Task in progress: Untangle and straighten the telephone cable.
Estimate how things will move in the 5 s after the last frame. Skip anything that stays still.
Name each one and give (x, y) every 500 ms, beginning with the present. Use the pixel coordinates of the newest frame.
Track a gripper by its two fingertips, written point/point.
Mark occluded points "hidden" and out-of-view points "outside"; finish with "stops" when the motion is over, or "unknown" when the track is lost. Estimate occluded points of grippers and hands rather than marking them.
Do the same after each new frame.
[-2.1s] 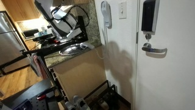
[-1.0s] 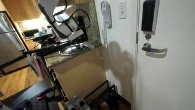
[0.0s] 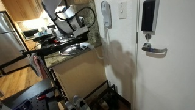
gripper: (88, 35)/(81, 38) (89, 36)/(82, 39) (90, 38)/(83, 40) (90, 38)/(83, 41) (89, 41)/(82, 44) (89, 43)/(82, 46) (90, 44)/(83, 46) (90, 45)/(83, 47) (90, 45)/(86, 47) stops

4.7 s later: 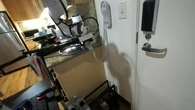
gripper: (90, 45)/(86, 47) (88, 44)/(85, 47) (85, 41)/(81, 44) (83, 40)/(79, 43) (86, 40)/(80, 45) (88, 42)/(82, 46) (88, 41)/(81, 45) (87, 40)/(80, 43) (87, 41)/(80, 44) (87, 40)/(80, 43) (89, 39)/(82, 41)

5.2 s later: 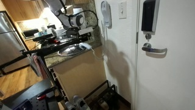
white telephone handset: (86, 46) (86, 46) (86, 46) (86, 46) (86, 46) (85, 44) (84, 40) (81, 40) (79, 43) (79, 45) (79, 45)
white coiled telephone cord: (103, 49) (103, 49) (104, 49) (104, 49) (103, 49) (102, 48) (101, 47) (101, 46) (101, 46) (101, 47) (102, 48)
gripper: (89, 40)/(82, 42) (90, 42)/(83, 44) (89, 43)/(82, 45) (89, 45)/(83, 47) (89, 46)/(84, 47) (88, 46)/(84, 47) (85, 43)/(84, 43) (83, 42)/(82, 43) (80, 46)/(79, 47) (80, 47)/(79, 48) (83, 45)/(77, 47)

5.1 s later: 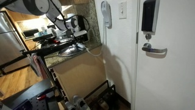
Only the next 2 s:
gripper: (83, 44)/(77, 47) (84, 42)/(78, 45) (86, 40)/(80, 43) (87, 40)/(80, 44) (86, 41)/(78, 45)

